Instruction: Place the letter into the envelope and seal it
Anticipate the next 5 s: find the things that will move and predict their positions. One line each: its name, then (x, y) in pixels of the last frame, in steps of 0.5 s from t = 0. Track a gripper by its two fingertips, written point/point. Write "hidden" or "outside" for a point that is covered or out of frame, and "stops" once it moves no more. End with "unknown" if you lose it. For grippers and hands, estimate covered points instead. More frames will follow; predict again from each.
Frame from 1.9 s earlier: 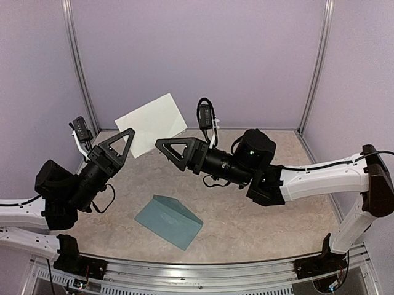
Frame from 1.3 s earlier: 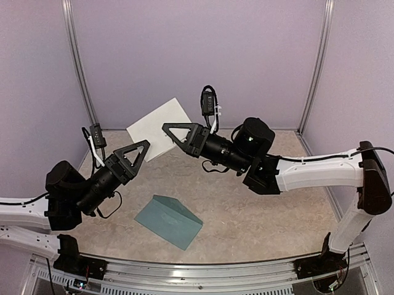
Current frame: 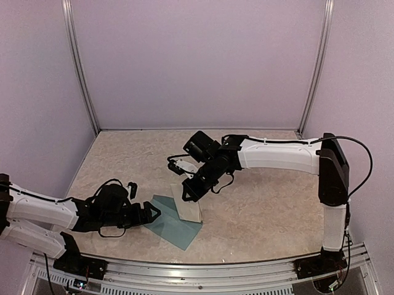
white folded letter: (186, 202) (191, 207) (191, 216) (190, 221) (190, 223) (188, 225) (184, 227) (181, 226) (179, 225) (176, 228) (169, 232)
teal envelope: (169, 221) (171, 223) (172, 228) (172, 231) (171, 233) (172, 234) (174, 235) (175, 233) (173, 230) (172, 233) (174, 237)
robot's left gripper: (142, 217)/(160, 212) (144, 212)/(161, 209) (148, 212)/(165, 209) (144, 211)/(161, 206) (146, 227)/(158, 222) (152, 227)/(161, 224) (156, 227)/(164, 224) (159, 226)/(159, 226) (153, 220)/(153, 220) (153, 222)/(155, 222) (155, 227)/(157, 226)
robot's right gripper: (184, 199)/(185, 199) (192, 200)/(193, 200) (189, 213)/(189, 212) (190, 218)/(190, 217) (190, 222)/(191, 222) (187, 223)/(187, 223) (182, 225)/(182, 225) (180, 226)/(185, 226) (186, 223)/(193, 224) (183, 227)/(184, 228) (177, 231)/(177, 231)

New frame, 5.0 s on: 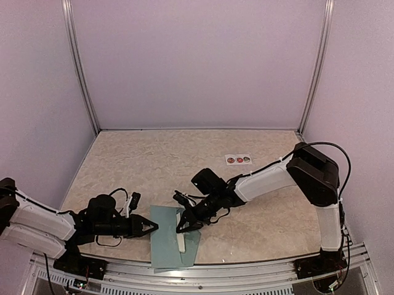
white folded letter: (169, 232) (167, 231) (167, 232) (168, 234) (166, 221) (163, 205) (164, 202) (161, 202) (158, 202) (155, 200) (155, 200)
teal envelope: (174, 237) (171, 237) (171, 238) (171, 239) (169, 226) (165, 208) (167, 205) (168, 209) (166, 211) (163, 208) (163, 209)
robot's left gripper: (155, 227)/(157, 226) (157, 227)/(157, 227) (157, 229)/(158, 229) (159, 232)/(162, 232) (163, 225)/(163, 225) (158, 201)/(158, 201) (157, 198)/(157, 198) (163, 202)/(163, 202) (164, 203)/(164, 203) (161, 201)/(161, 201) (161, 200)/(161, 200)
robot's right gripper: (177, 232)/(177, 232) (175, 228)/(182, 229) (179, 229)/(185, 229) (173, 230)/(178, 231) (172, 225)/(182, 226) (176, 205)/(184, 207) (176, 205)/(176, 205) (171, 203)/(171, 203) (169, 206)/(171, 206) (174, 208)/(176, 208) (172, 208)/(172, 208)

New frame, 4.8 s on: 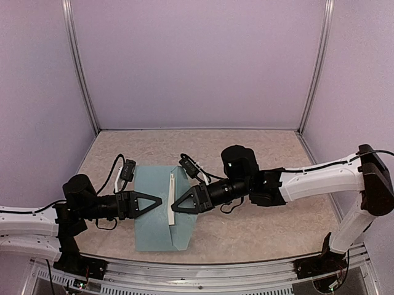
teal envelope: (163, 208) (163, 209) (162, 207) (164, 208) (165, 206) (162, 204) (160, 204) (159, 205) (159, 206) (165, 210) (191, 225)
robot's right gripper: (172, 208)/(172, 208) (169, 208)/(169, 208) (186, 190)/(193, 190) (188, 204)/(200, 203) (170, 210)/(176, 208) (181, 211)/(186, 209) (185, 206)/(191, 204) (186, 206)/(193, 205) (169, 207)/(173, 207) (173, 205)/(174, 205) (199, 221)/(203, 221)

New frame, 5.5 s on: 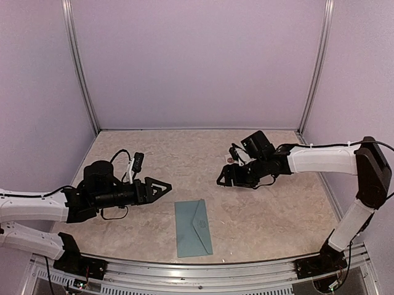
sheet of three round stickers: (238, 160) (238, 160) (238, 161) (238, 163) (228, 190) (226, 205) (228, 206) (229, 207) (229, 208) (229, 209) (229, 212)
robot's left gripper: (161, 190)/(170, 187) (162, 187)/(173, 183) (161, 187)/(172, 182) (159, 187)/(170, 182) (152, 186)/(161, 182) (149, 189)/(158, 185) (152, 193)/(162, 189) stops
robot's right gripper: (218, 182)/(234, 184) (225, 151)/(240, 152) (220, 154)/(234, 154) (218, 159)/(230, 159) (210, 185)/(222, 183) (207, 198)/(219, 194) (213, 194)/(219, 190) (217, 198)/(221, 195) (217, 200)/(220, 198) (217, 202)/(219, 200) (217, 204)/(219, 202)

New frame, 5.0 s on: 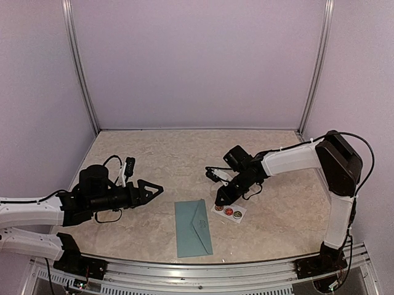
sheet of three round stickers: (229, 211) (231, 215) (233, 218) (233, 218) (232, 219) (231, 221) (231, 222) (230, 223) (227, 226) (217, 217) (210, 214)
robot's left gripper: (152, 193)/(162, 189) (152, 193)/(162, 189) (153, 194)/(163, 190) (158, 199)/(168, 195) (158, 199)/(168, 195) (159, 199)/(169, 195) (160, 200)/(171, 196) (161, 200)/(171, 197) (161, 200)/(171, 197) (167, 195)/(177, 191) (194, 204)/(202, 201)
robot's right gripper: (217, 204)/(219, 202) (220, 207)/(221, 207) (220, 205)/(220, 205) (223, 210)/(227, 207) (222, 212)/(225, 210) (220, 216)/(223, 213) (219, 218)/(222, 216) (218, 221)/(220, 219) (217, 223)/(217, 223) (210, 204)/(210, 204) (206, 204)/(206, 204)

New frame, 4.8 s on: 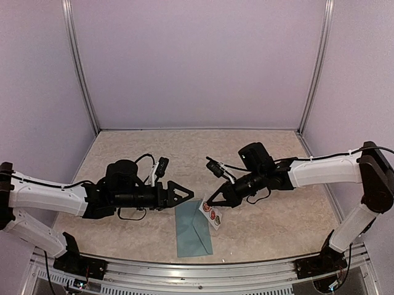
sheet of three round stickers: (211, 213) (209, 216) (209, 219) (211, 223) (207, 222) (205, 217) (201, 216) (200, 222) (199, 225) (198, 222) (197, 220)
robot's left gripper: (182, 198)/(193, 195) (196, 207)/(204, 203) (198, 206)/(204, 203) (203, 205)/(203, 205) (200, 206)/(200, 206) (187, 193)/(190, 192) (178, 192)/(188, 183) (192, 203)/(200, 198) (199, 208)/(201, 207) (200, 205)/(201, 204) (200, 204)/(201, 204)
robot's right gripper: (208, 204)/(208, 204) (205, 206)/(205, 205) (205, 211)/(205, 210) (204, 212)/(204, 212) (203, 209)/(203, 208) (204, 202)/(204, 202) (201, 208)/(201, 208) (200, 213)/(200, 213) stops

